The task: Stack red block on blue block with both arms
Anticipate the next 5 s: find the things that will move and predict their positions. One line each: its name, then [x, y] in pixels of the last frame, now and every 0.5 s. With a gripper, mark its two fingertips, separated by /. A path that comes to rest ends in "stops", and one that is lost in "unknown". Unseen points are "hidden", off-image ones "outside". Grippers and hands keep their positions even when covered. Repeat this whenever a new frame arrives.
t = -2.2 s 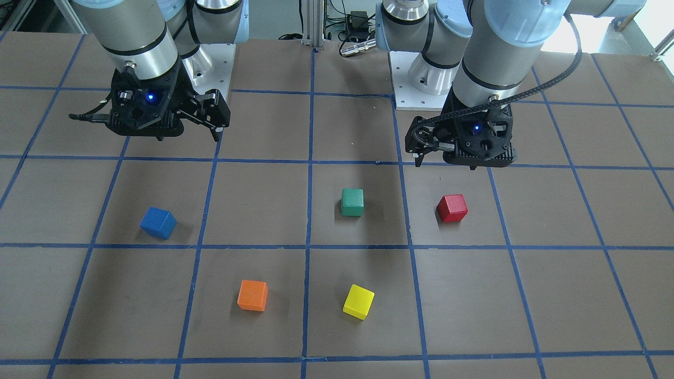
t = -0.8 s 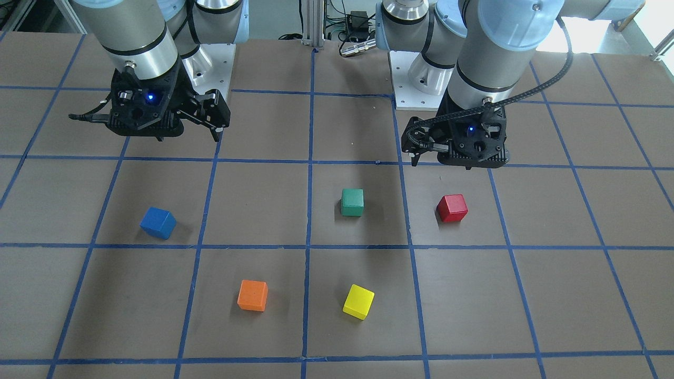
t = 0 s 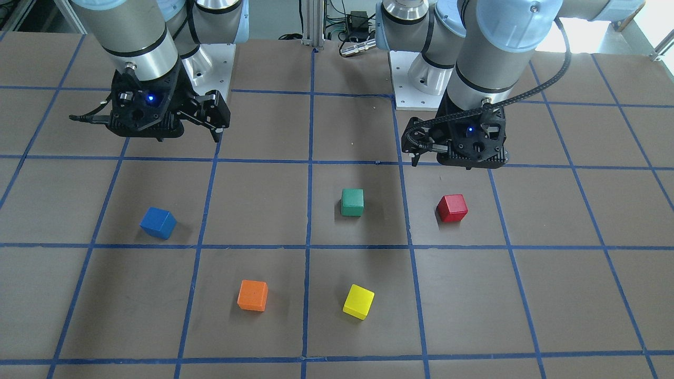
robot's left gripper: [464, 166]/[416, 163] [464, 166]/[416, 163] [464, 166]/[416, 163] [464, 165]/[416, 163] [470, 169]/[423, 168] [499, 184]/[458, 188] [491, 192]/[452, 195] [482, 196]/[445, 198] [476, 201]/[440, 201] [471, 204]/[436, 204] [468, 206]/[433, 206]

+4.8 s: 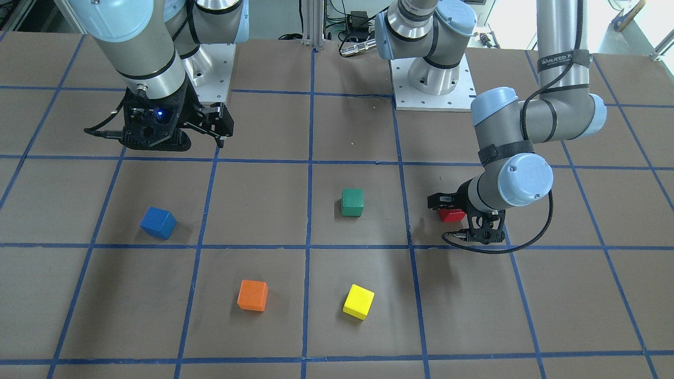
red block: [453, 208] [457, 210] [462, 211] [464, 215] [418, 216] [374, 217] hidden hidden hidden hidden [306, 216]
robot's left gripper: [469, 205]/[435, 205] [465, 207]/[437, 207] [477, 208]/[456, 208] [479, 211]/[455, 210] [437, 213]/[412, 212] [385, 211]/[361, 210] [349, 209]/[326, 207] [328, 210]/[305, 208] [322, 215]/[301, 212] [320, 212]/[298, 210] [331, 214]/[293, 210]
robot's right gripper: [218, 142]/[170, 142] [218, 142]/[170, 142] [218, 142]/[170, 142] [216, 143]/[167, 142] [208, 144]/[159, 145] [202, 146]/[153, 146] stops

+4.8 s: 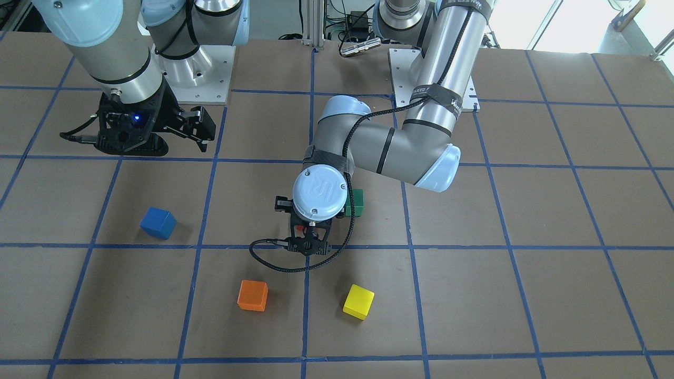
robot's left gripper: [325, 213]/[293, 209] [350, 218]/[309, 215] [413, 214]/[368, 215] [474, 194]/[425, 193] [490, 185]/[440, 185] stops
robot's right gripper: [201, 146]/[152, 146] [203, 147]/[154, 146] [206, 152]/[157, 150] [218, 176]/[171, 173] [259, 198]/[215, 195] [291, 207]/[251, 206] [307, 212]/[267, 212] [316, 211]/[278, 213] [323, 215]/[286, 217] [321, 213]/[285, 215] [312, 211]/[291, 212]

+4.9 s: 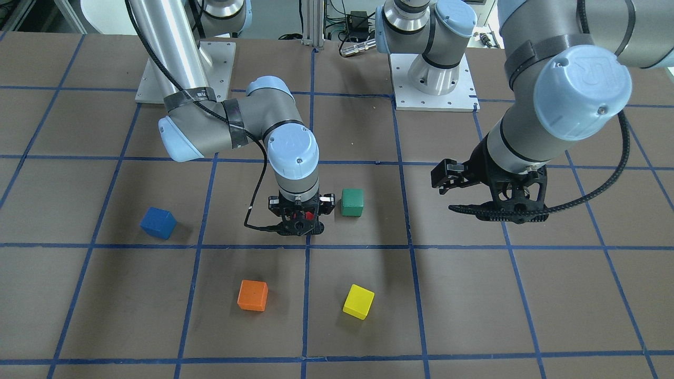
red block: [306, 216] [282, 218] [258, 221] [228, 221] [194, 219] [159, 217] [144, 216] stops
robot's right gripper: [314, 211]/[290, 213] [312, 212]/[290, 214] [286, 217]/[262, 217] [214, 220]/[187, 217] [172, 220]/[146, 216] [157, 220]/[132, 215] stops

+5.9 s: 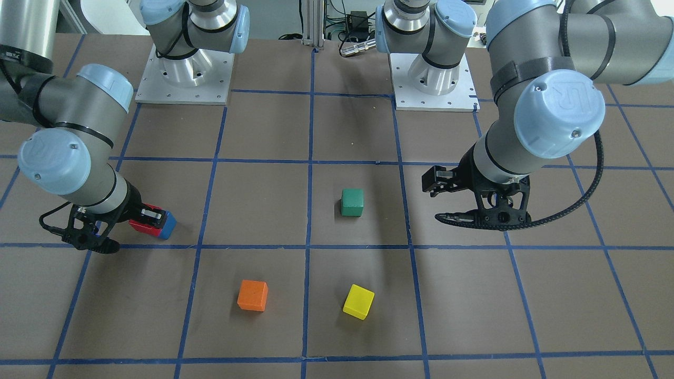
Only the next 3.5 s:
robot's left gripper: [481, 192]/[434, 192] [481, 192]/[434, 192] [481, 192]/[434, 192] [485, 187]/[437, 188] [483, 165]/[433, 171] [454, 151]/[404, 154] [448, 154]/[399, 152] [451, 155]/[401, 153]
robot's right gripper: [157, 224]/[134, 218] [164, 224]/[124, 213] [156, 213]/[114, 202] [142, 189]/[92, 178] [173, 162]/[120, 155] [189, 148]/[136, 143] [190, 137]/[138, 131] [203, 134]/[153, 127]

